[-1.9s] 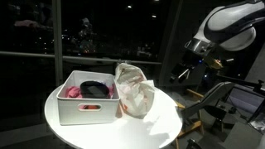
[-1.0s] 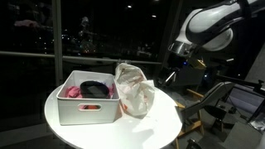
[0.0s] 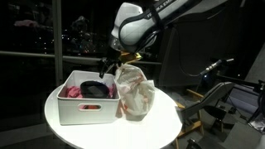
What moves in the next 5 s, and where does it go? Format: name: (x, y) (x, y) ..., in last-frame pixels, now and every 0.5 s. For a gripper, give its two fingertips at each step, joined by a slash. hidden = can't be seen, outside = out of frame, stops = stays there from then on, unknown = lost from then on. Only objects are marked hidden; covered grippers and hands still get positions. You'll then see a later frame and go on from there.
dark grey block: (96, 91) (96, 91) (96, 91) (96, 91) (97, 90) (97, 90) (121, 75) (136, 80) (137, 87) (133, 80) (128, 74)
gripper: (113, 73)/(101, 77) (104, 84)/(93, 89) (106, 84)/(95, 89) (103, 91)/(92, 97) (100, 97)/(94, 102) (102, 88)/(95, 93) (124, 74)/(118, 76) (138, 80)/(132, 82) (140, 87)/(134, 89) (135, 82)/(129, 82) (130, 78)/(123, 76)

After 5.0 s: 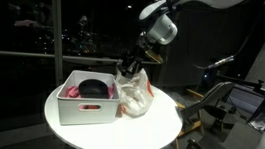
gripper: (130, 78)/(123, 76) (133, 82)/(126, 79) (132, 82)/(125, 77) (130, 80)/(123, 76) (134, 81)/(123, 74) (136, 83)/(125, 78) (141, 86)/(129, 85) (141, 89)/(128, 89) (140, 91)/(128, 92) (143, 94)/(137, 95) (147, 96)/(146, 96)

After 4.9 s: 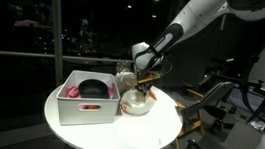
gripper: (146, 96)/(145, 96) (151, 93)/(150, 93) (160, 93)/(159, 93) (156, 91)/(151, 94) (143, 82)/(130, 84) (138, 86)/(124, 84) (139, 88)/(127, 84) (136, 90)/(128, 85) (132, 95)/(125, 90) (130, 97)/(122, 92) (128, 97)/(125, 95)

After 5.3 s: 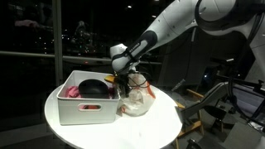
gripper: (128, 97)/(128, 97) (129, 95)/(129, 95) (137, 94)/(137, 94) (145, 101)/(144, 101) (146, 107)/(146, 107) (150, 101)/(142, 101) (143, 85)/(129, 83) (129, 79)/(114, 75) (117, 83)/(102, 82) (112, 89)/(98, 90) (107, 95)/(96, 96)

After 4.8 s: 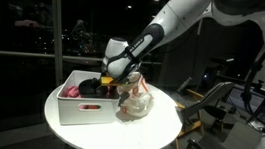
black bowl: (93, 89) (88, 90) (88, 87) (96, 76) (115, 77) (131, 82) (135, 84) (131, 87) (132, 88) (134, 88) (138, 89)
gripper: (109, 92)/(96, 92) (104, 95)/(97, 96) (103, 90)/(101, 90) (110, 80)/(108, 79) (129, 79)/(127, 79) (146, 85)/(144, 85) (148, 85)/(147, 85) (144, 87)/(142, 87) (141, 86)/(139, 86) (145, 89)/(144, 89) (152, 89)/(150, 89)

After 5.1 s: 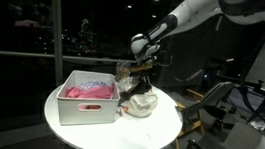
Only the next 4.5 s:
black bowl: (139, 89) (136, 90) (130, 89) (131, 89) hidden hidden hidden hidden hidden hidden
gripper: (152, 89)/(150, 89) (148, 89)/(147, 90) (141, 89)/(139, 88) (141, 89)/(140, 89) (146, 90)/(144, 90) (146, 84)/(136, 83) (139, 76)/(126, 75) (117, 78)/(102, 78) (109, 90)/(94, 92) (107, 101)/(93, 104)

